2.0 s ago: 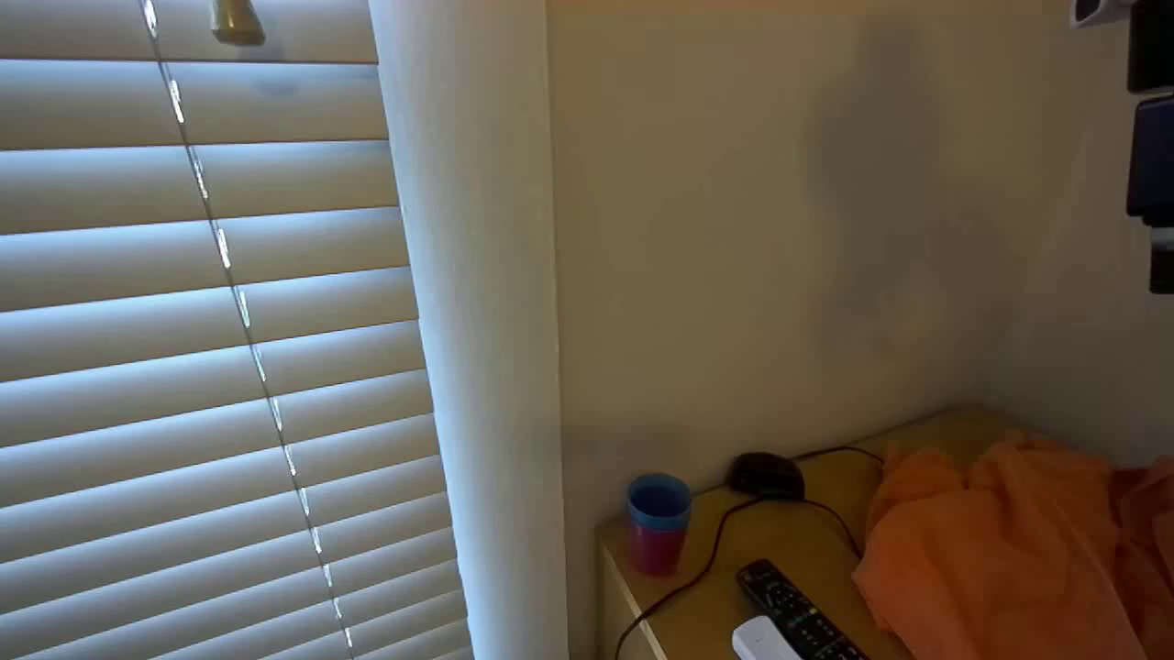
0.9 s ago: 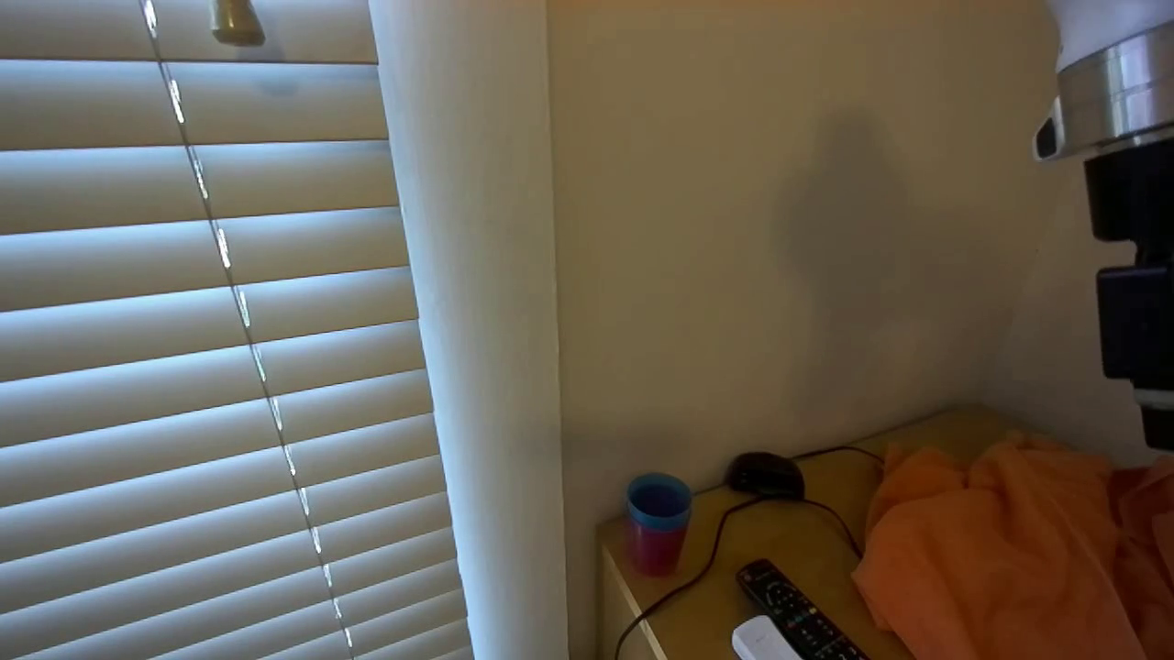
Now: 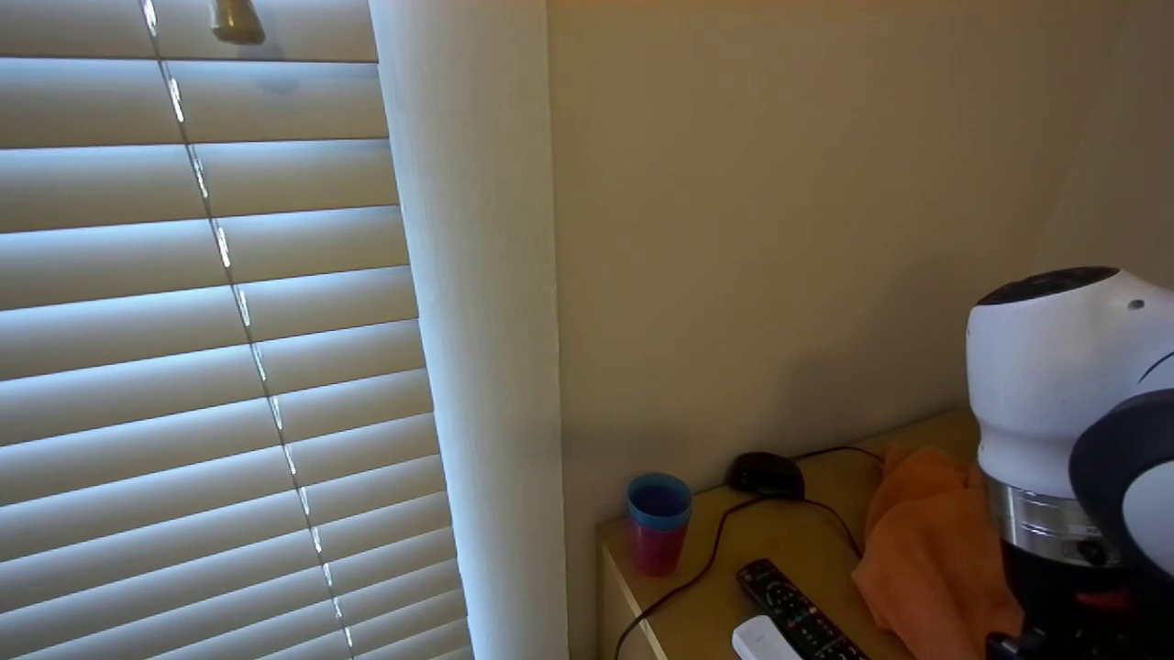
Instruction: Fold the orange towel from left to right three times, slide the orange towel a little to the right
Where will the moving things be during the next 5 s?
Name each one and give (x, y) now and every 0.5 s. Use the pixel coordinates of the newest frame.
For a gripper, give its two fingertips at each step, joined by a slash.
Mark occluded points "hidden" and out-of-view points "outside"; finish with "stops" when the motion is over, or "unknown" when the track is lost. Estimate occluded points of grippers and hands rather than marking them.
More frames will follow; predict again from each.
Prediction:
orange towel: (1042, 568) (1042, 568) (1042, 568) (1042, 568) (1042, 568) (1042, 565) (1038, 537) (1037, 503) (1053, 416) (1077, 390) (1087, 433)
gripper: outside outside (1042, 658)/outside (1014, 654)/outside outside (1001, 643)/(998, 645) (962, 406)/(959, 407) (993, 360)/(989, 361) (1137, 233)/(1131, 233) outside outside

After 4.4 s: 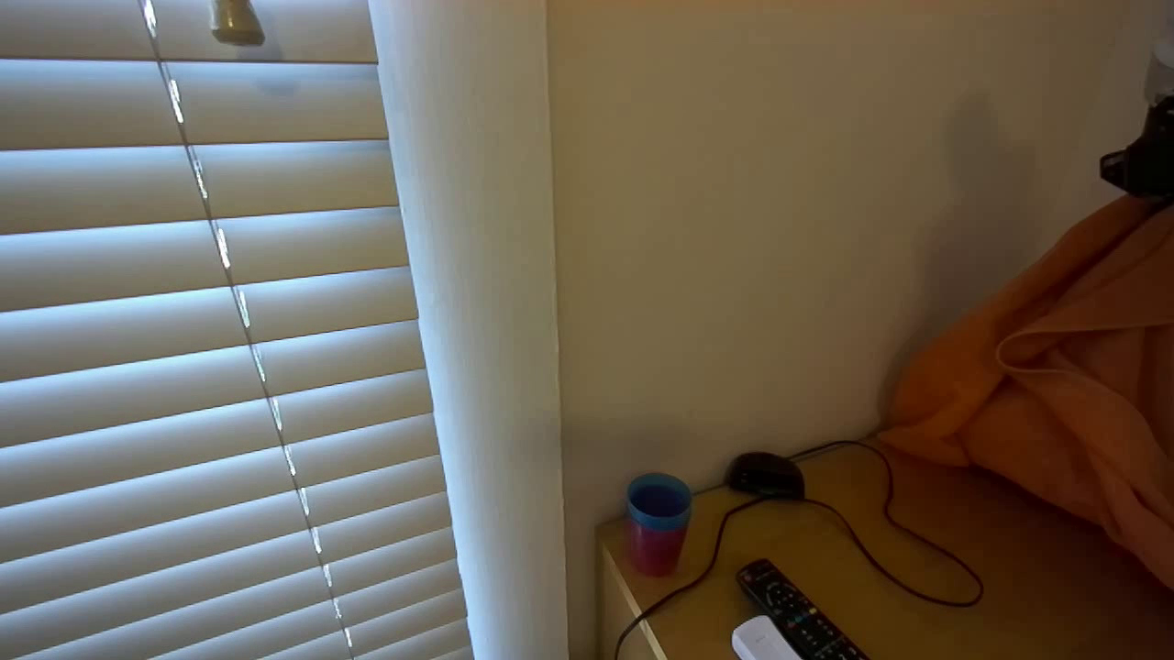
orange towel: (1075, 381) (1085, 424) (1096, 467) (1103, 495) stops
gripper: outside/(1172, 209) outside outside outside outside outside/(1163, 484) (1123, 460)/(1038, 467) (1065, 474)/(997, 489) (1121, 465)/(1053, 490) (1116, 510)/(1051, 539) (1096, 548)/(1055, 571)

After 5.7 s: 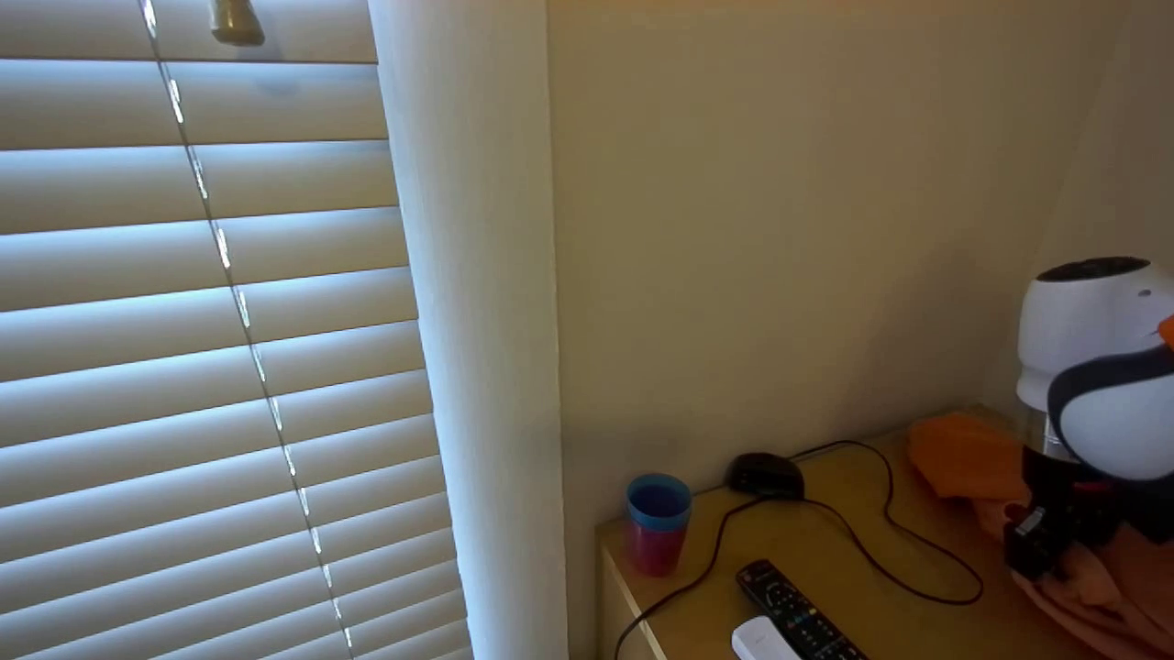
orange towel: (1084, 523) (1055, 536) (1069, 534) (1086, 530) (1090, 532) (1083, 530) stops
gripper: (1071, 576)/(1057, 583) (1040, 504)/(1026, 508) (1145, 417)/(1128, 422) outside outside outside/(1142, 440) outside/(1152, 422) outside/(1129, 489) outside/(1122, 558) (1167, 502)/(1079, 500) outside/(1133, 438)

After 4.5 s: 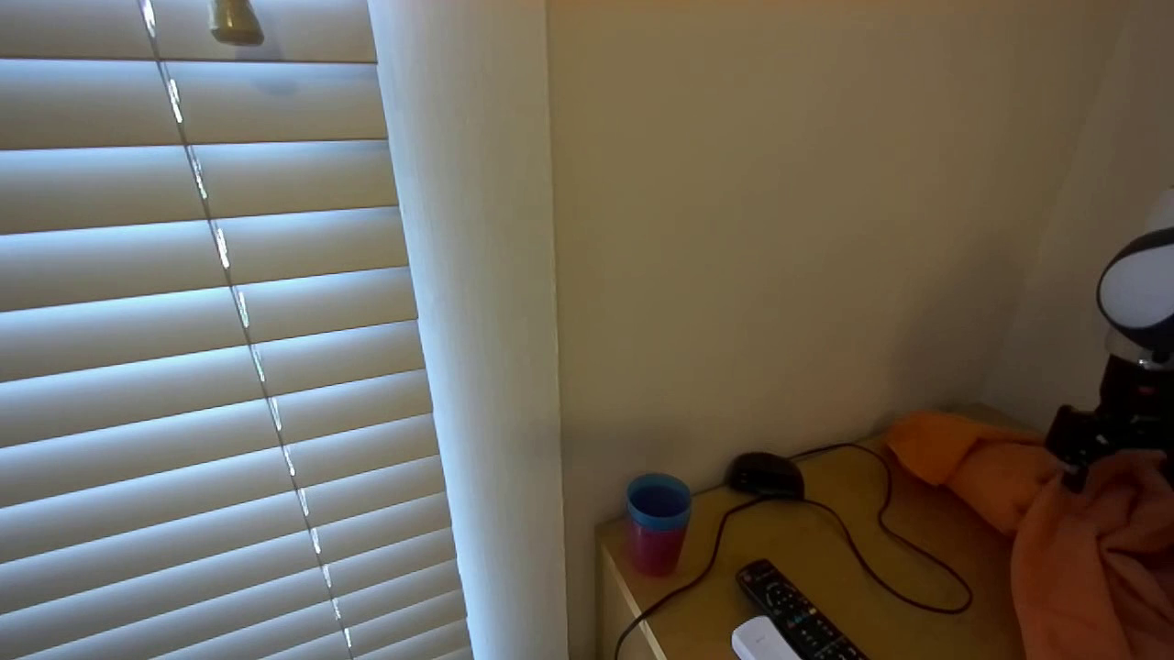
orange towel: (1077, 533) (1077, 533) (1077, 533) (1077, 533) (1077, 533) (1077, 533) (1077, 533) (1077, 533) (1077, 533) (1065, 539) (1049, 547)
gripper: (1165, 494)/(1078, 492) outside/(1138, 439) outside outside outside outside (1153, 586)/outside (1124, 618)/outside (1143, 657)/outside outside outside

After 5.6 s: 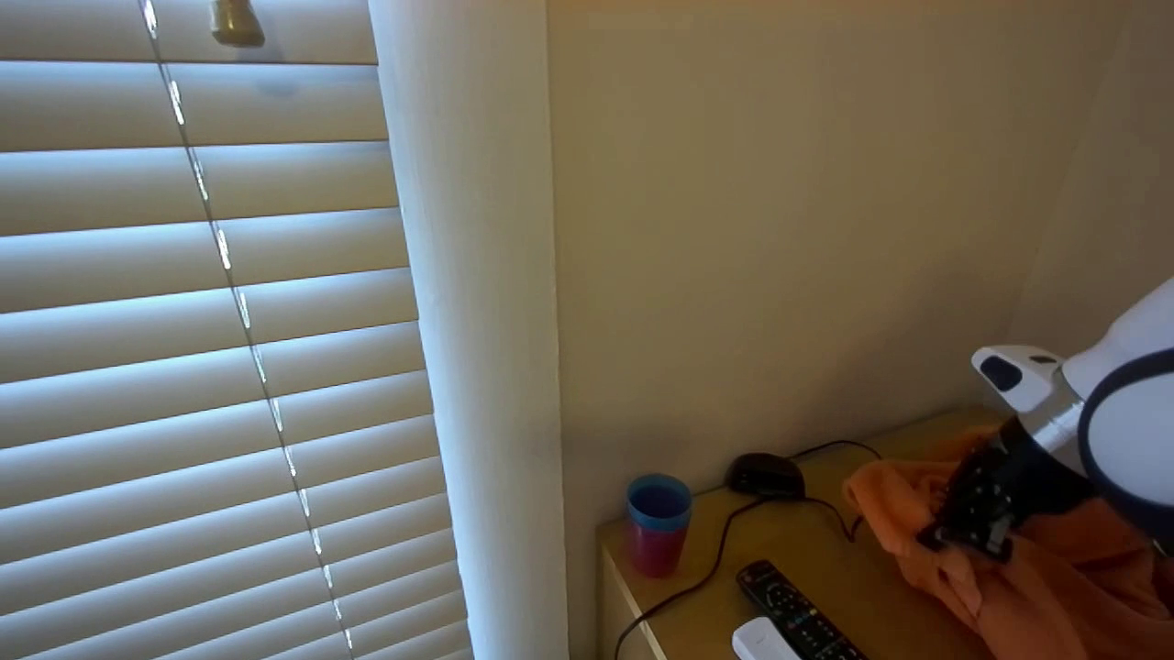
orange towel: (1029, 556) (1043, 484) (1057, 483) (1070, 499) (1083, 516) (1084, 529) (1052, 523) (1030, 519) stops
gripper: (927, 546)/(927, 551) (1010, 355)/(1008, 359) (1072, 332)/(1069, 336) (1130, 373)/(1126, 377) outside outside (1162, 461)/(1129, 490) (1140, 349)/(1095, 393) (1089, 348)/(1057, 383) (1090, 440)/(1067, 478) (1139, 518)/(1116, 561)

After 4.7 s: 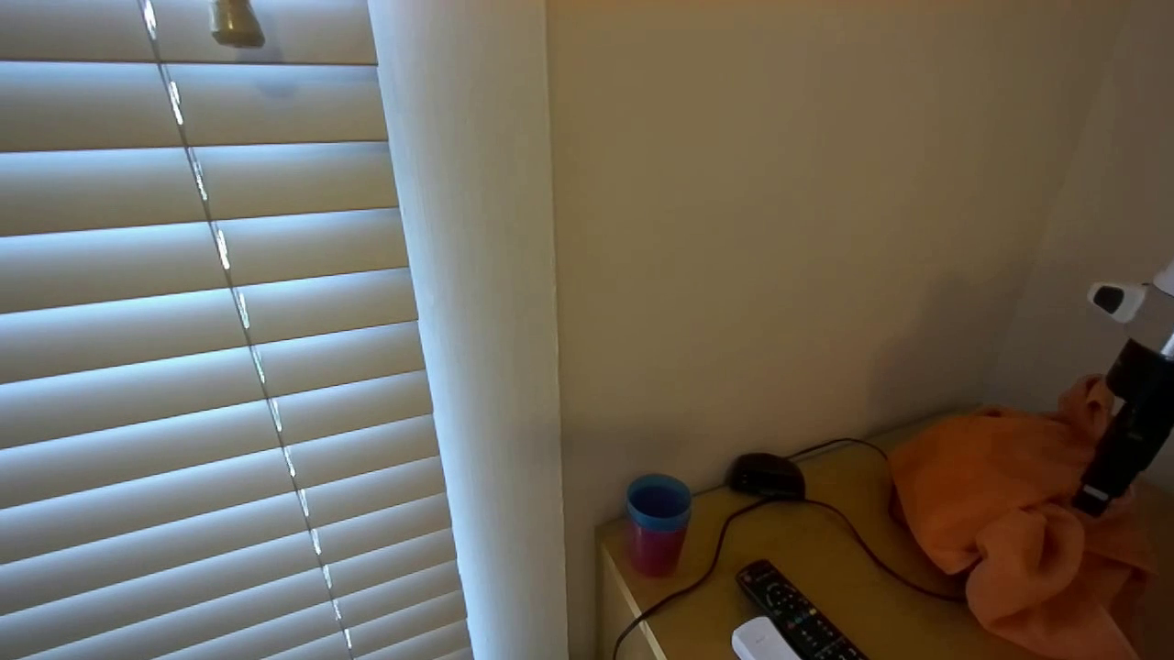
gripper: (1112, 475)/(1089, 515) (1162, 509)/(1138, 558) (1128, 458)/(1108, 505) (1049, 396)/(1047, 438) (1044, 353)/(1057, 392) (1016, 411)/(1030, 455) (1074, 489)/(1075, 552) (1153, 513)/(1137, 570) (1102, 508)/(1082, 563) (1094, 507)/(1066, 557) (1119, 507)/(1087, 554)

